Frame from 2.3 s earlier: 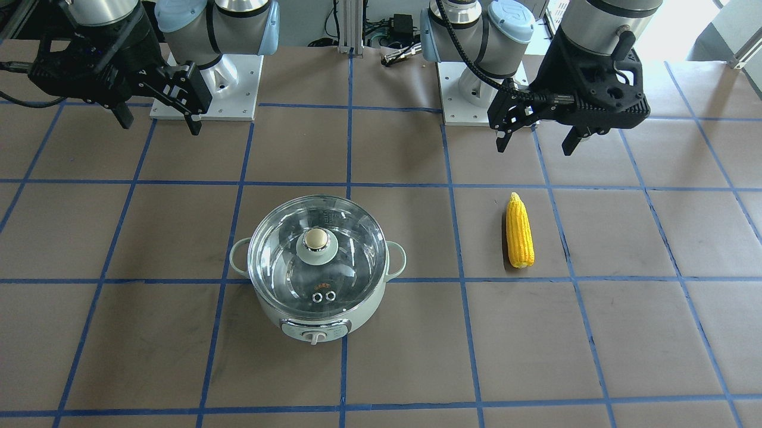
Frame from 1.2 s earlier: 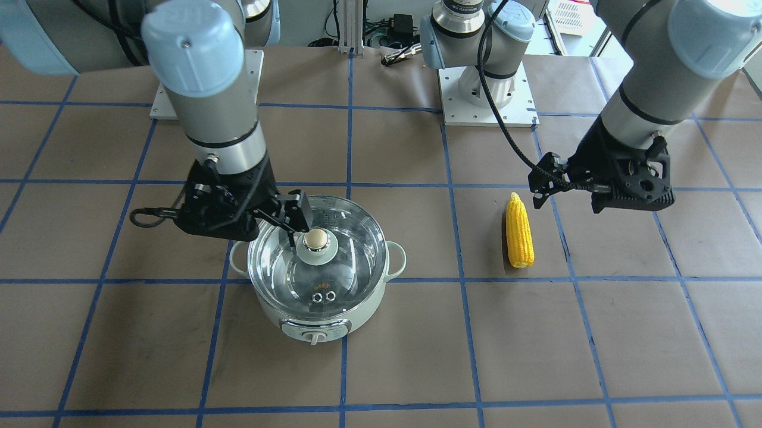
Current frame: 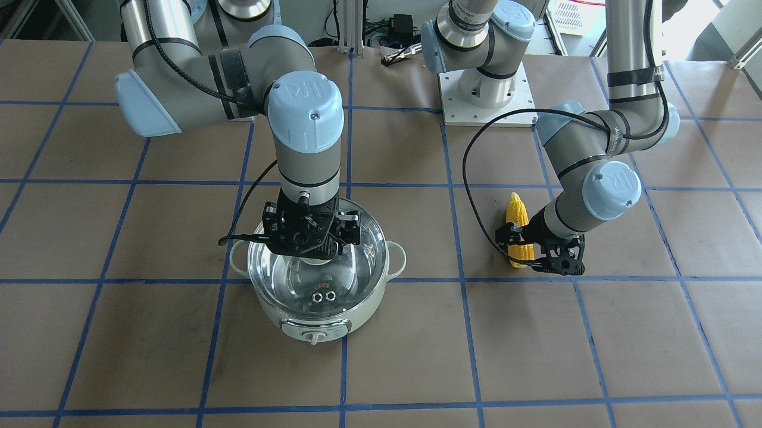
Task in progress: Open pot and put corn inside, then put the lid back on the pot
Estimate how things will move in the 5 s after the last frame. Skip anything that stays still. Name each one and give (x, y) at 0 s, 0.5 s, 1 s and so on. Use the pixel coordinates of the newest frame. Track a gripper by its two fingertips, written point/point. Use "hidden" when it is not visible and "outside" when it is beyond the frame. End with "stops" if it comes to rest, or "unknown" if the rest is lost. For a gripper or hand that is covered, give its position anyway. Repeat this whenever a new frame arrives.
glass pot lid with knob: (318, 254) (318, 254) (294, 240) (265, 223) (235, 205) (185, 195) (145, 188) stops
yellow corn cob: (519, 231) (519, 231) (527, 226) (536, 221) (546, 216) (474, 217) (399, 225) (336, 257) (326, 264) (317, 270) (317, 271)
robot's left gripper: (540, 249)/(502, 246) (539, 247)/(502, 244) (540, 242)/(521, 241) (561, 233)/(546, 234) (570, 233)/(552, 233) (474, 225)/(455, 224) (380, 240)/(363, 239) (352, 257)/(334, 255) (338, 265)/(321, 264) (331, 273)/(314, 272) (333, 271)/(294, 268)
robot's right gripper: (339, 253)/(290, 247) (330, 253)/(303, 250) (329, 249)/(301, 246) (318, 200)/(289, 197) (277, 197)/(246, 194) (158, 179)/(124, 177) stops

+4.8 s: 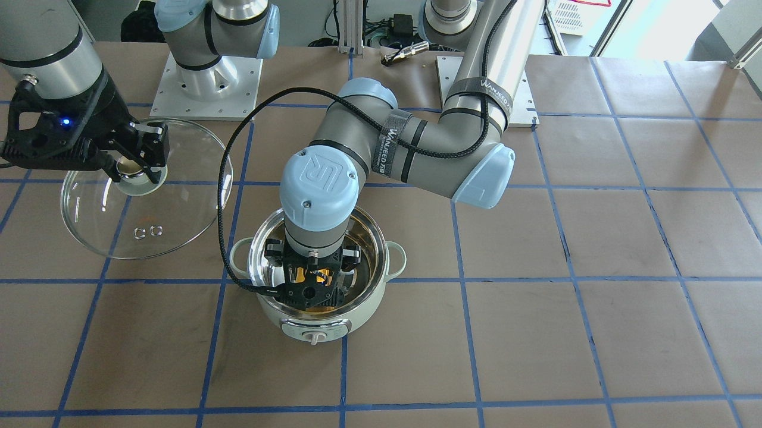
glass pot lid with knob: (146, 189) (148, 190) (154, 191) (207, 203) (261, 214) (306, 226) (313, 238) (320, 250) stops
robot's left gripper: (327, 271)/(302, 270) (335, 269)/(291, 265) (363, 258)/(308, 249) (508, 237)/(444, 229) (588, 209)/(518, 202) (592, 222)/(524, 216) (588, 225)/(521, 219) (594, 227)/(529, 222) (585, 200)/(524, 199) (579, 186)/(521, 189) (582, 172)/(525, 177)
robot's right gripper: (156, 179)/(122, 177) (156, 179)/(122, 177) (159, 180)/(125, 179) (216, 187)/(183, 184) (307, 204)/(277, 200) (321, 220)/(293, 215) (337, 239)/(310, 233) (332, 246)/(306, 240) (333, 249)/(306, 244) stops

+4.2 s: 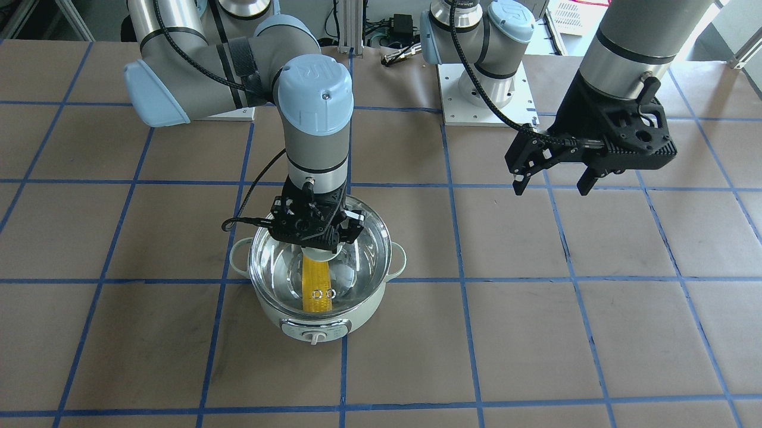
robot's left gripper: (577, 191)/(519, 191) (585, 178)/(528, 183) (575, 164)/(519, 168) (575, 153)/(518, 155) (573, 156)/(516, 158) (572, 157)/(515, 159) (575, 156)/(517, 158) (575, 156)/(517, 158) (576, 156)/(518, 156) (576, 153)/(517, 152) (577, 148)/(518, 148)
robot's right gripper: (333, 251)/(306, 246) (333, 254)/(306, 248) (331, 254)/(304, 249) (331, 255)/(303, 250) (331, 255)/(304, 250) (332, 254)/(305, 249) (331, 253)/(304, 249) (332, 253)/(302, 248) (336, 241)/(282, 234) (321, 180)/(263, 173) (254, 171)/(190, 164)

